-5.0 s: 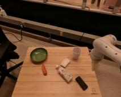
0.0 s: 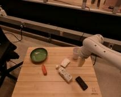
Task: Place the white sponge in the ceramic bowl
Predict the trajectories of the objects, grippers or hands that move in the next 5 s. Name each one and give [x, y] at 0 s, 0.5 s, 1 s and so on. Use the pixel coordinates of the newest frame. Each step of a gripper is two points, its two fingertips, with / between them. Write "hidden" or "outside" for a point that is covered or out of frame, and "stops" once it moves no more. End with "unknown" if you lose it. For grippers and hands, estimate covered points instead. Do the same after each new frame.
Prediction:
robot's right gripper: [79, 65]/[78, 53] [76, 65]/[76, 52] [75, 65]/[75, 52] [73, 65]/[73, 52] [72, 65]/[72, 52] [72, 65]/[68, 53] [71, 67]/[66, 56] [68, 67]/[64, 56] stops

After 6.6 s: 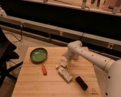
white sponge: [65, 63] [65, 63] [64, 62] [64, 62] [64, 62] [63, 61] [62, 60] [61, 58] [60, 55] [59, 54] [58, 53]
robot's right gripper: [67, 67]/[62, 57] [68, 68]/[63, 58] [66, 66]/[63, 61] [65, 62]/[64, 62] [64, 61]/[64, 61] [64, 61]/[63, 60] [63, 60]/[62, 59] [64, 61]/[59, 54] [61, 57]/[59, 55] [59, 55]/[57, 53] [59, 54]/[57, 52]

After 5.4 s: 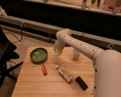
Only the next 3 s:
white sponge: [56, 53] [51, 52] [51, 52] [48, 51] [47, 51] [47, 50] [46, 50]
robot's right gripper: [57, 54]/[55, 51] [52, 53]/[50, 51] [52, 53]/[49, 51] [52, 52]/[49, 50] [49, 52]/[47, 50] [48, 52]/[46, 50] [47, 51]/[45, 50]

